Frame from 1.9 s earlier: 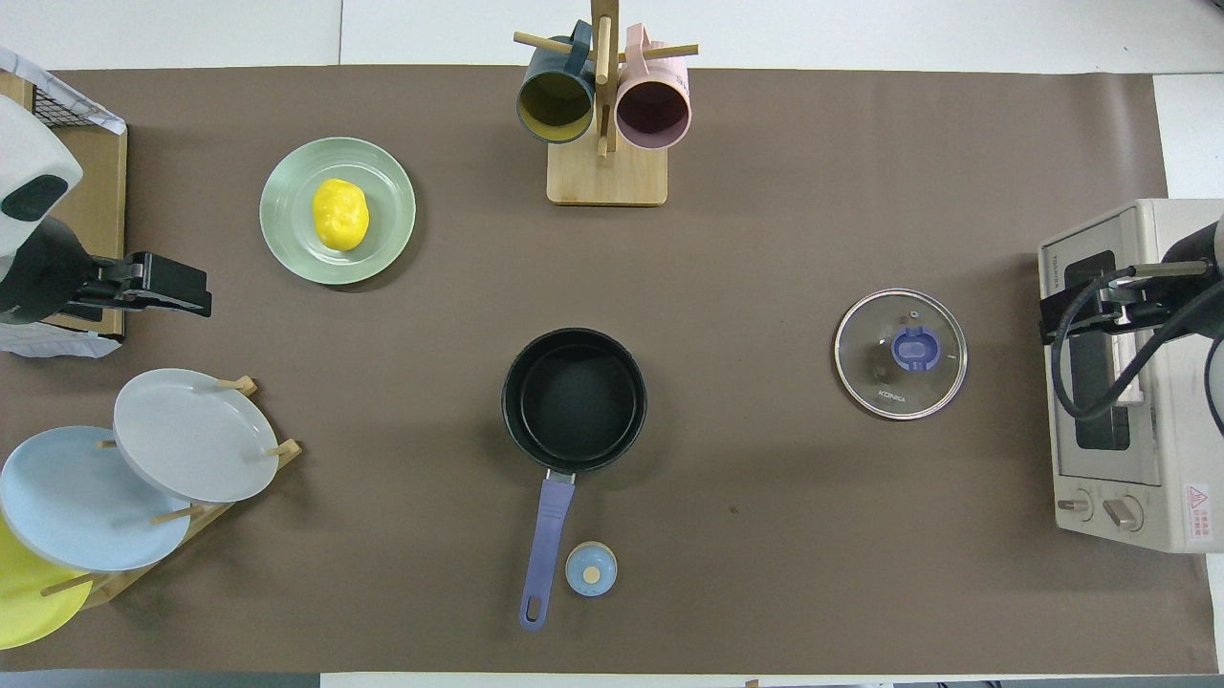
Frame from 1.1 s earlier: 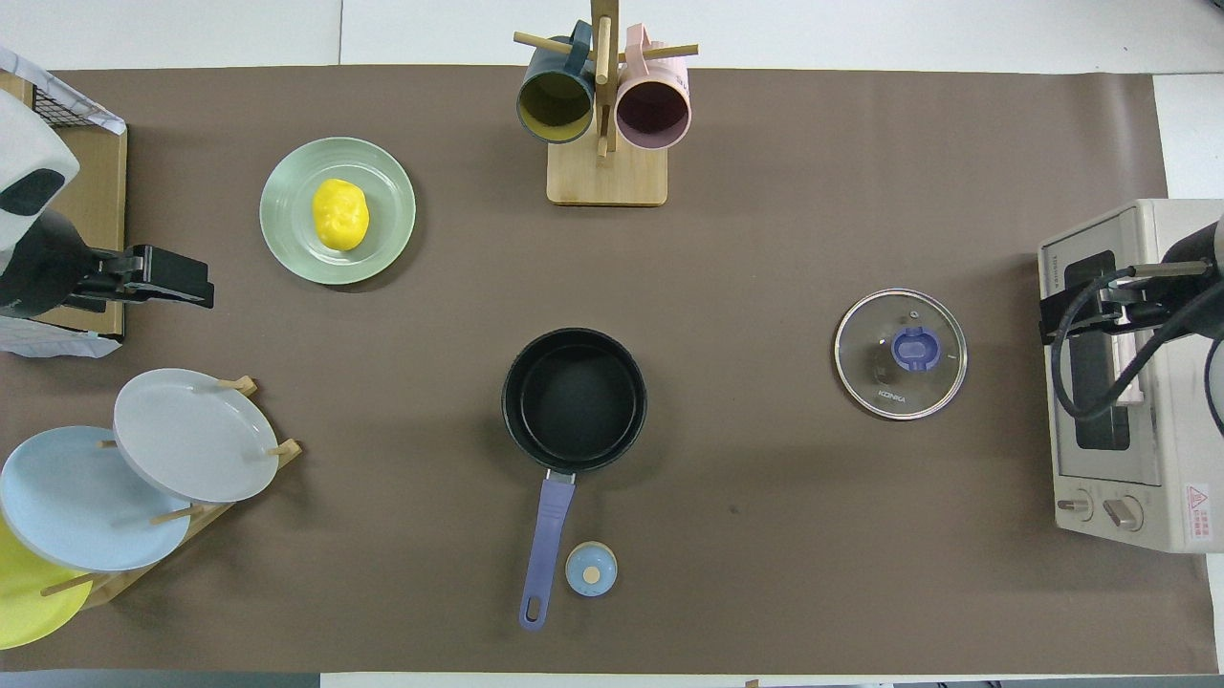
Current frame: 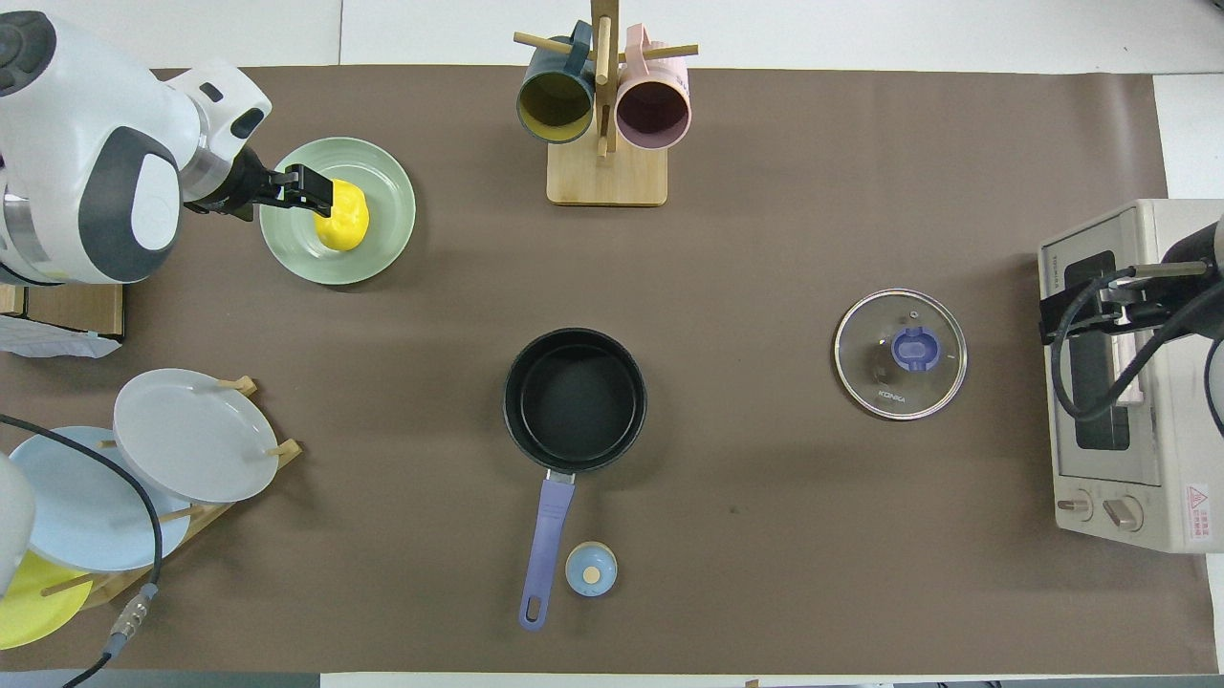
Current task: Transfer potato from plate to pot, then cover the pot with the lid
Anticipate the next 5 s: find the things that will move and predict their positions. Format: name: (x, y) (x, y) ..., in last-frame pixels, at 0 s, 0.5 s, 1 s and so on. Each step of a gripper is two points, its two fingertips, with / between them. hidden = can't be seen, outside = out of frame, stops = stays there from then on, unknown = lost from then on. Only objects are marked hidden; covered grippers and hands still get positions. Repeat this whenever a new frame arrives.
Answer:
yellow potato: (340, 214) (340, 214) (338, 215) (335, 216) (324, 210) (338, 246) (473, 344) (567, 412) (573, 411) (579, 416) (583, 421)
robot's left gripper: (320, 205)/(248, 210) (350, 196)/(282, 195) (358, 204)/(293, 202) (354, 207)/(304, 206) (341, 196)/(294, 197) (406, 263)/(347, 272) (558, 374)/(504, 379) (586, 393)/(535, 397) (594, 394)/(546, 398) (599, 405)/(552, 407) (600, 406)/(551, 408)
robot's right gripper: (1151, 332)/(1045, 334) (1151, 332)/(1045, 334) (1151, 332)/(1045, 334) (1151, 332)/(1045, 334) (1151, 332)/(1045, 334) (1151, 332)/(1045, 334) (1108, 301)/(1009, 308) (983, 301)/(909, 314) (947, 331)/(880, 344) (943, 342)/(877, 355) (935, 343)/(881, 356)

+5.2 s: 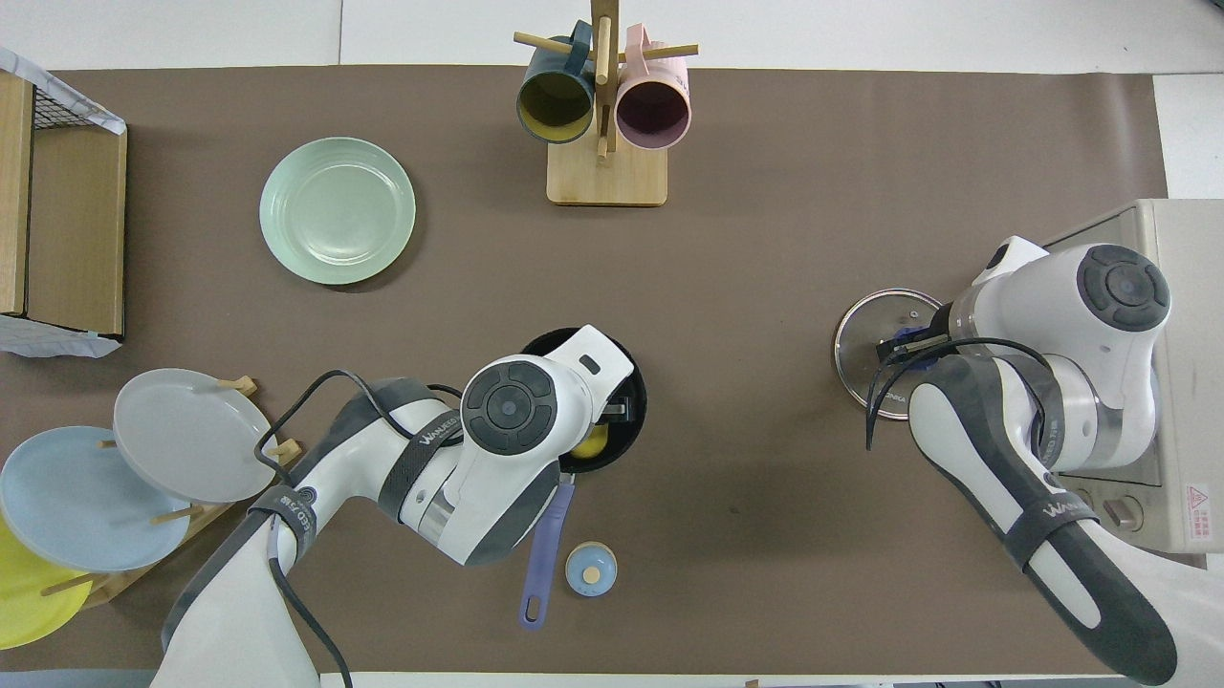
glass lid with blue knob: (899, 354) (895, 346) (865, 325) (772, 327) (647, 364) (586, 390) (574, 397) stops
robot's left gripper: (607, 405)/(543, 407) (604, 396)/(535, 399) (511, 338)/(428, 344) (294, 303)/(200, 304) (198, 301)/(93, 299) (183, 330)/(77, 328) (152, 293)/(40, 292) (184, 317)/(78, 315) stops
robot's right gripper: (929, 344)/(884, 355) (926, 335)/(881, 346) (910, 310)/(860, 324) (811, 311)/(755, 322) (666, 362)/(606, 369) (607, 390)/(552, 395) (592, 392)/(539, 397) stops

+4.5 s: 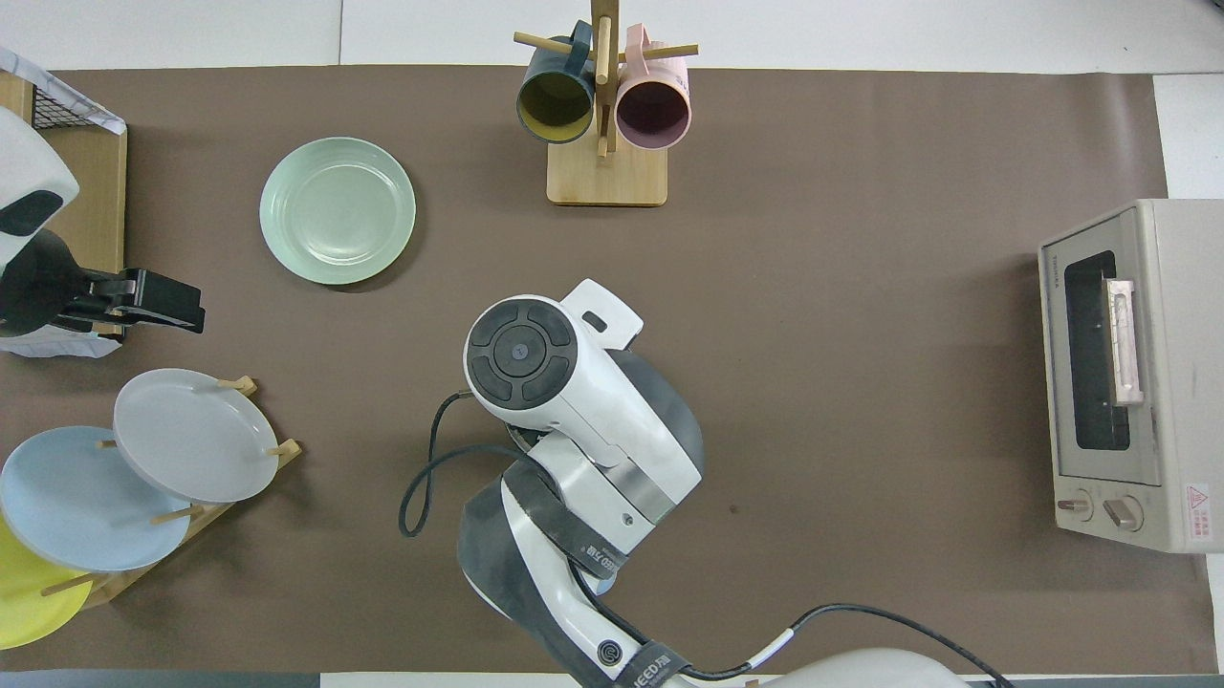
robot's right gripper: (596, 391)/(544, 396) (596, 391)/(544, 396) (596, 391)/(544, 396) (620, 377)/(544, 383) (697, 341)/(613, 342) (903, 301)/(810, 306) (1017, 316)/(916, 326) (1093, 330)/(985, 339) (1103, 324)/(996, 332) (1127, 322)/(1020, 325) (1146, 320)/(1041, 318)

